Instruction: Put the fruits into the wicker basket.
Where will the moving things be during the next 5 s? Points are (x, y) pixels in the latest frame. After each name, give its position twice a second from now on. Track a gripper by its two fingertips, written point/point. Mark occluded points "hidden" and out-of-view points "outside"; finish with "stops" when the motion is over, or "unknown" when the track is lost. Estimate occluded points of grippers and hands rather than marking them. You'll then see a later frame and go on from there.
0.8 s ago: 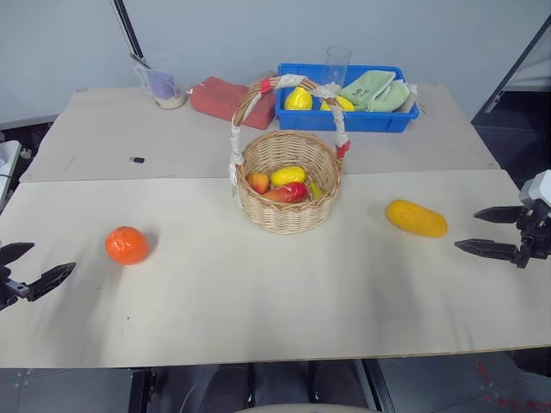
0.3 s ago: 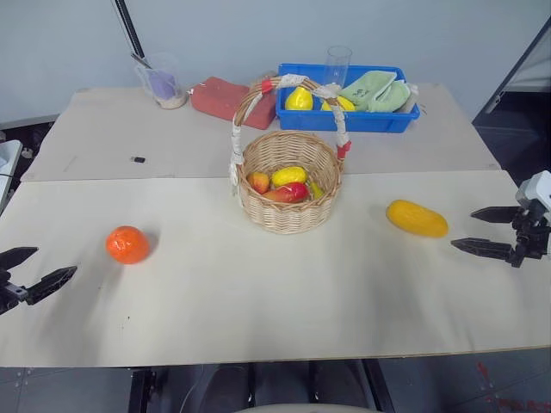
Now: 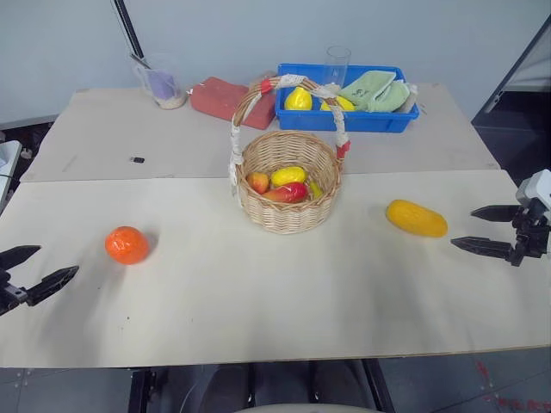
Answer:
orange: (127, 245) (127, 245) (127, 245) (127, 245) (137, 240) (198, 209) (296, 173) (316, 178) (316, 177) (312, 177) (308, 174)
yellow papaya: (417, 219) (417, 219) (417, 219) (417, 219) (417, 219) (417, 219) (417, 219) (417, 219) (415, 217) (351, 209) (319, 199)
left gripper: (41, 247)/(79, 267) (37, 245)/(76, 262) (74, 240)/(110, 255) (109, 225)/(144, 237) (125, 223)/(156, 236) (191, 193)/(219, 214) (284, 152)/(307, 188) (298, 188)/(306, 237) (295, 207)/(299, 261) (237, 208)/(248, 257) (225, 198)/(240, 246)
right gripper: (470, 213)/(450, 241) (469, 213)/(449, 240) (402, 199)/(395, 237) (344, 178)/(345, 229) (330, 176)/(331, 228) (346, 167)/(340, 217) (399, 162)/(380, 204) (427, 192)/(405, 222) (423, 208)/(405, 232) (357, 201)/(343, 232) (345, 181)/(327, 210)

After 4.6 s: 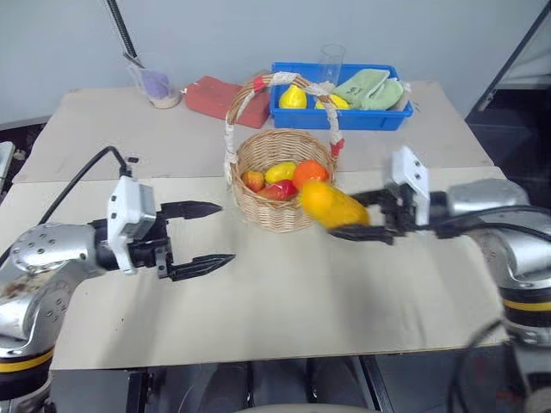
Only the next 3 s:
orange: (311, 176) (308, 173) (305, 170) (306, 169) (306, 172) (362, 164) (397, 176)
yellow papaya: (335, 207) (315, 197) (295, 187) (285, 181) (282, 174) (327, 154) (364, 161)
wicker basket: (288, 176) (288, 176) (288, 176) (288, 176) (282, 169) (345, 158) (378, 164)
small red-yellow apple: (257, 182) (257, 182) (257, 182) (257, 182) (254, 171) hidden hidden
elongated red fruit: (278, 192) (278, 192) (278, 192) (278, 192) (275, 185) (332, 176) (361, 182)
small yellow mango: (282, 173) (282, 173) (282, 173) (282, 173) hidden (343, 152) hidden
left gripper: (223, 208)/(236, 256) (225, 196)/(241, 243) (227, 184)/(246, 231) (230, 178)/(250, 225) (230, 178)/(251, 225) (245, 169)/(264, 217) (256, 168)/(273, 216)
right gripper: (341, 199)/(327, 231) (347, 176)/(327, 205) (352, 153)/(327, 178) (347, 130)/(319, 150) (331, 143)/(323, 148) (397, 132)/(389, 138) (424, 148)/(415, 151)

